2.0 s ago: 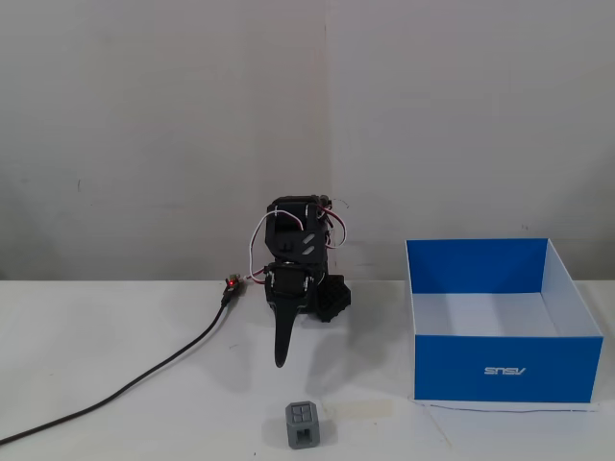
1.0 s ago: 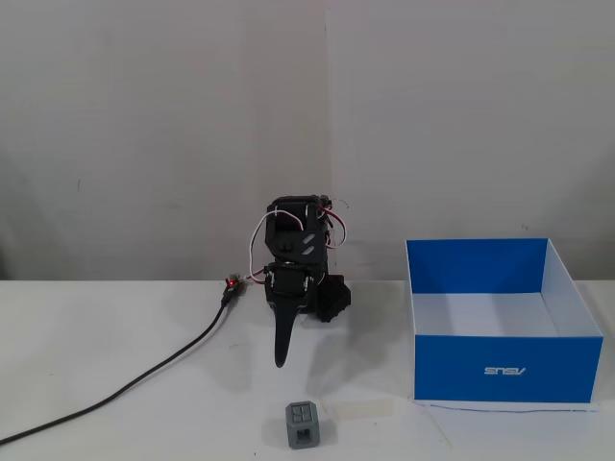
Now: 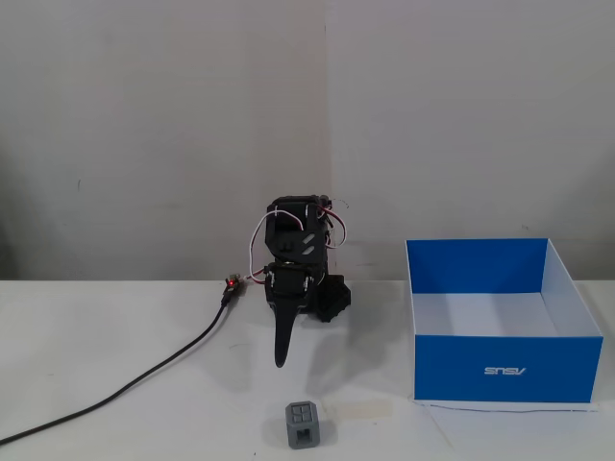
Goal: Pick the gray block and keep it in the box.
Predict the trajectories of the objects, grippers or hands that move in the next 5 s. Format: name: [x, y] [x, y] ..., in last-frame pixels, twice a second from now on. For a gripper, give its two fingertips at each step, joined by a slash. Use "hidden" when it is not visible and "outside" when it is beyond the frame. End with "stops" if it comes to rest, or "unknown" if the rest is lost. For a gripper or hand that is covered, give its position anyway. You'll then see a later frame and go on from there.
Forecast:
black gripper: [280, 366]/[281, 362] [283, 366]/[283, 362] [280, 367]/[281, 363] [283, 357]/[284, 353] [286, 360]/[287, 355] [292, 381]/[292, 373] [299, 408]/[298, 396] [305, 429]/[303, 411] [308, 444]/[304, 417] [307, 441]/[305, 419] [298, 431]/[297, 409]

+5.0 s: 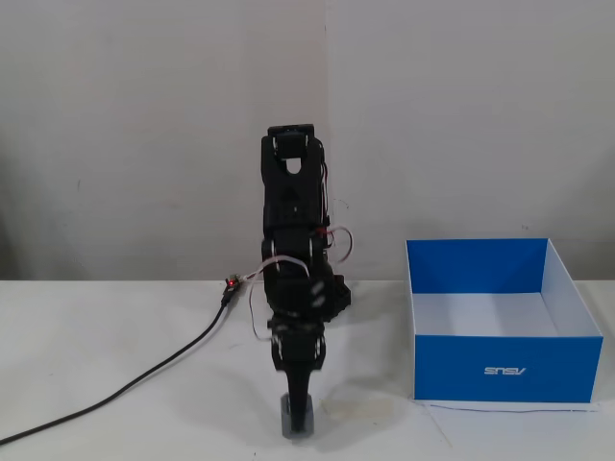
gray block: [297, 416] [341, 355] [428, 289] [475, 263] [488, 264] hidden hidden hidden hidden hidden hidden
black gripper: [298, 431]/[297, 409] [347, 365]/[337, 348] [444, 293]/[415, 286] [496, 258]/[462, 265] [509, 260]/[476, 269] [474, 276]/[455, 282] [381, 315]/[375, 316] [301, 346]/[299, 342] [281, 353]/[282, 349] [279, 360]/[280, 356] [278, 365]/[279, 361]

